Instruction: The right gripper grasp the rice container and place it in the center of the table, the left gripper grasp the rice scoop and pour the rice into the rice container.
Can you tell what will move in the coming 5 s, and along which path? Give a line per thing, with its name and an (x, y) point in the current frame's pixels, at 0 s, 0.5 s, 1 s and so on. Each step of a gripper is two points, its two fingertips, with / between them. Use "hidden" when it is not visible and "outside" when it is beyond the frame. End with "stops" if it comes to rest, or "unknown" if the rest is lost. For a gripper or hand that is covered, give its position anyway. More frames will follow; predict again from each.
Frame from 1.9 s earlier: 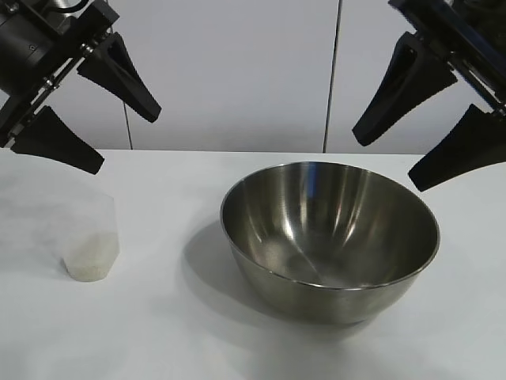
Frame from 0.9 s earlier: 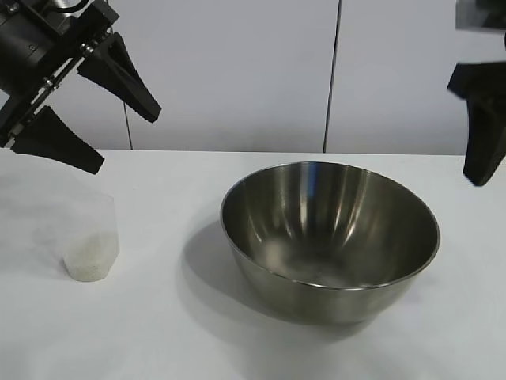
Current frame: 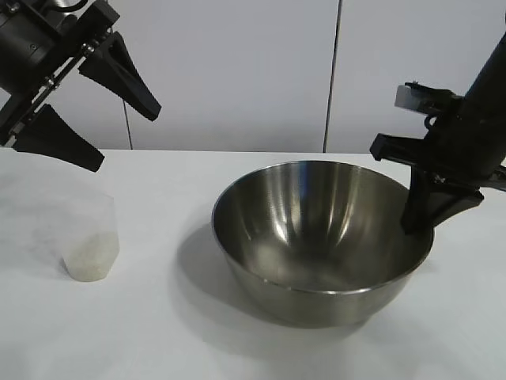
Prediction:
stainless steel bowl: (323, 242) (315, 184) (231, 226) (213, 238) stops
right gripper: (408, 230)/(420, 228) (403, 172)/(414, 169) (325, 213)/(335, 211) (298, 222)/(320, 227) (328, 151)/(376, 163) outside outside outside outside outside outside

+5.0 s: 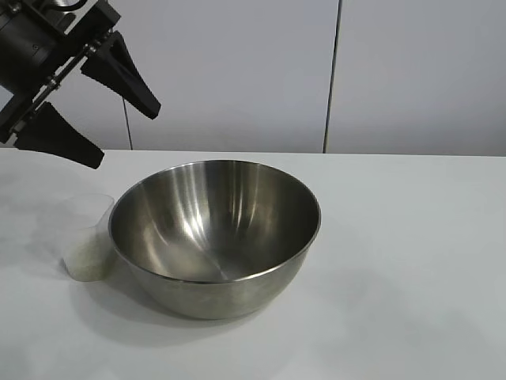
left gripper: (156, 112)/(99, 162) (154, 109)/(97, 154) (109, 104)/(50, 114) (51, 41)/(12, 37) (19, 58)/(1, 57) (6, 141)/(0, 144) (16, 200)/(14, 212) (29, 221)/(27, 234) (42, 243)/(39, 255) (50, 236)/(48, 248) (43, 221)/(46, 235)

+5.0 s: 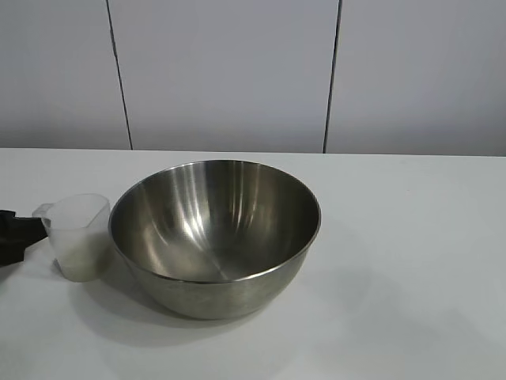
clear plastic rice scoop: (77, 237) (58, 234) (86, 195) (144, 175) (185, 157) (180, 153) (163, 105) (97, 80) (68, 116) (54, 176) (40, 228)
left gripper: (43, 220)/(46, 234) (33, 213)/(31, 224) (70, 166)/(66, 180) (147, 134)/(136, 151) (207, 111)/(191, 125) (201, 106)/(186, 119) (140, 86)/(134, 100) (65, 57)/(65, 70) (36, 92)/(37, 105) (24, 152)/(24, 165) (15, 203)/(14, 216)

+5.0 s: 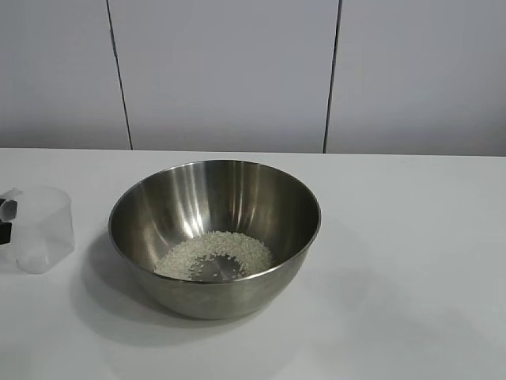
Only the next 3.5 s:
left gripper: (16, 203)/(14, 217) (10, 227)/(9, 240) outside outside outside outside outside outside

